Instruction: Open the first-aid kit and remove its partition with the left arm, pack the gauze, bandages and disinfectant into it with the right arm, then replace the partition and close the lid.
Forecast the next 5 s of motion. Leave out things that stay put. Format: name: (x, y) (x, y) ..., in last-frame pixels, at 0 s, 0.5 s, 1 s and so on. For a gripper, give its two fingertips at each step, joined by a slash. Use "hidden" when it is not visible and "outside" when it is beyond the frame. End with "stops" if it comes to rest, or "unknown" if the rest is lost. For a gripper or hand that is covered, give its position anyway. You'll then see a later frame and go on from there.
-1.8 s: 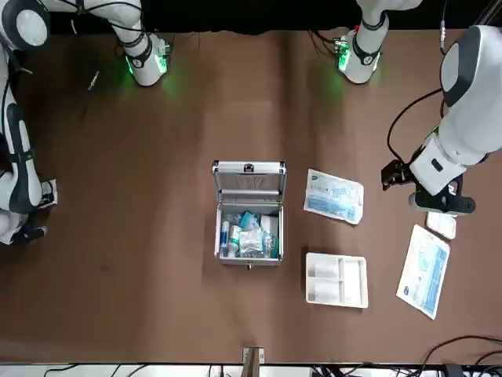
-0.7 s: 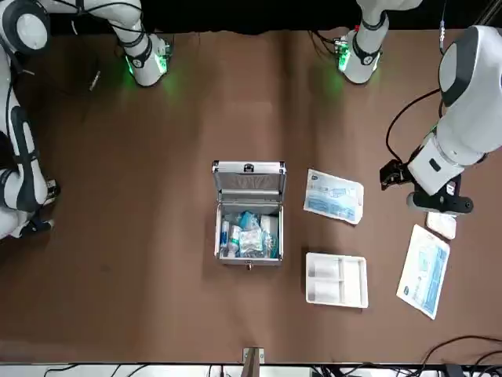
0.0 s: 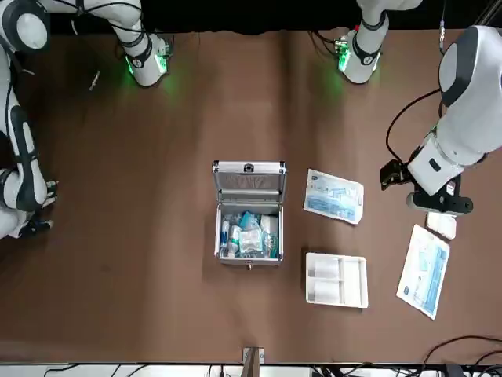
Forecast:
white gauze packet: (44, 194) (49, 196) (71, 192) (120, 191) (175, 203) (216, 220) (237, 228) (245, 231) stops
left gripper: (56, 194)/(57, 183) (60, 196)/(60, 185) (80, 194)/(80, 185) (127, 198)/(127, 190) (178, 216)/(178, 207) (216, 234)/(217, 225) (234, 243)/(237, 231) (238, 248)/(244, 231) (234, 257)/(242, 242) (219, 275)/(227, 268) (191, 267)/(198, 259)
right gripper: (383, 189)/(382, 180) (383, 189)/(382, 180) (383, 190)/(382, 180) (381, 196)/(381, 186) (379, 203)/(378, 194) (374, 210)/(373, 201) (363, 220)/(362, 211) (347, 235)/(348, 227) (337, 249)/(339, 242) (334, 262)/(338, 256) (333, 268)/(339, 263)

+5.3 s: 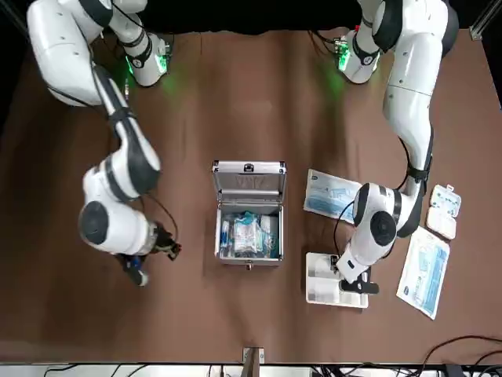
white partition tray: (336, 280) (336, 280) (336, 280) (340, 278) (348, 263) (317, 244) (282, 226) (268, 223) (261, 227) (252, 228) (251, 228)
left gripper: (173, 258)/(180, 248) (135, 248)/(140, 239) (104, 230)/(106, 222) (89, 215)/(90, 210) (67, 195)/(68, 190) (59, 172)/(61, 166) (57, 151)/(59, 145) (59, 149)/(61, 143) stops
right gripper: (332, 270)/(339, 266) (337, 272)/(343, 268) (337, 272)/(342, 270) (340, 269)/(344, 267) (347, 253)/(351, 251) (315, 233)/(319, 231) (280, 215)/(284, 214) (266, 212)/(270, 210) (259, 216)/(263, 215) (252, 218)/(256, 216) (251, 218)/(255, 216)

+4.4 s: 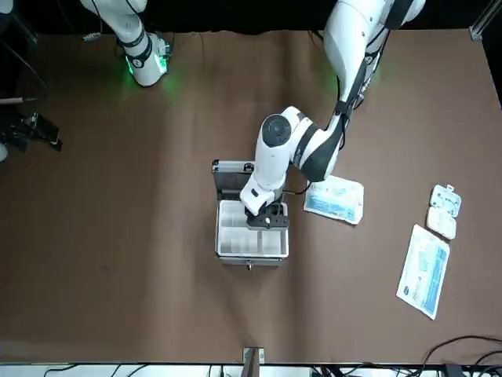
left gripper: (60, 150)/(62, 144) (61, 150)/(63, 144) (62, 150)/(64, 144) (62, 151)/(64, 144) (62, 151)/(64, 145) (62, 151)/(65, 145) (65, 151)/(67, 145) (67, 151)/(69, 145) (75, 153)/(76, 146) (77, 155)/(78, 148) (65, 156)/(67, 150)
right gripper: (252, 218)/(256, 216) (251, 218)/(255, 216) (250, 218)/(254, 216) (249, 218)/(253, 216) (248, 219)/(254, 217) (248, 219)/(255, 218) (247, 216)/(254, 214) (246, 213)/(254, 211) (248, 196)/(256, 195) (253, 146)/(261, 145) (251, 139)/(258, 137)

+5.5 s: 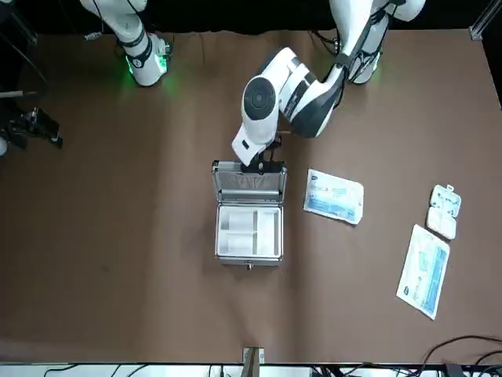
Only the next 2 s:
silver first-aid case: (249, 214) (249, 227) (249, 232) stops
right gripper: (248, 169)/(255, 167) (251, 191)/(258, 189) (267, 191)/(273, 189) (323, 173)/(326, 167) (381, 169)/(381, 160)

